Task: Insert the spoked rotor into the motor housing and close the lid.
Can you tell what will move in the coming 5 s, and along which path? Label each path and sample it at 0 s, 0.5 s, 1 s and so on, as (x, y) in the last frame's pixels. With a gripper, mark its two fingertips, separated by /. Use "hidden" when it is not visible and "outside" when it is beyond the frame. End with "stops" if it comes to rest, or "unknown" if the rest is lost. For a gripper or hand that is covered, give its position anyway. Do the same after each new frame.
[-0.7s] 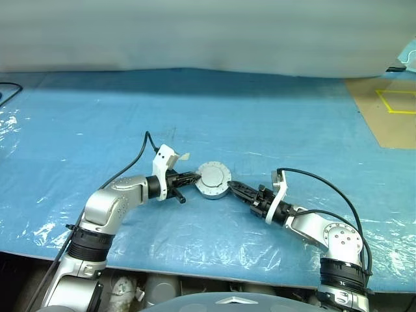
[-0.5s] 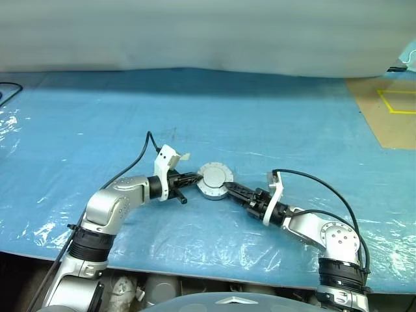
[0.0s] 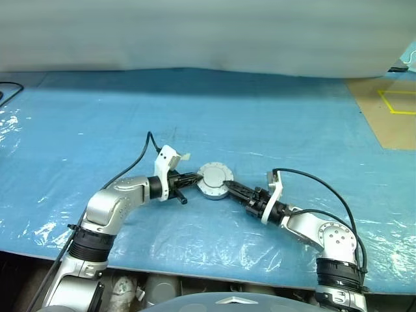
round silver motor housing with lid: (215, 181) (216, 181) (216, 180) (208, 160) (195, 146) (186, 156) (183, 158) (174, 138) (168, 128) (167, 127) (162, 129)
left gripper: (203, 176)/(200, 180) (204, 176)/(201, 180) (193, 163)/(191, 167) (177, 156)/(177, 167) (177, 155)/(179, 171) (181, 153)/(183, 170) (181, 149)/(182, 164) (173, 130)/(173, 141) (169, 119)/(168, 129) (171, 118)/(168, 130) (163, 126)/(162, 139)
right gripper: (224, 181)/(225, 189) (226, 182)/(228, 189) (228, 181)/(228, 188) (219, 160)/(220, 168) (207, 147)/(208, 154) (197, 157)/(199, 164) (196, 158)/(198, 165) (213, 154)/(215, 160) (225, 159)/(233, 160) (229, 166)/(247, 161) (230, 171)/(254, 163)

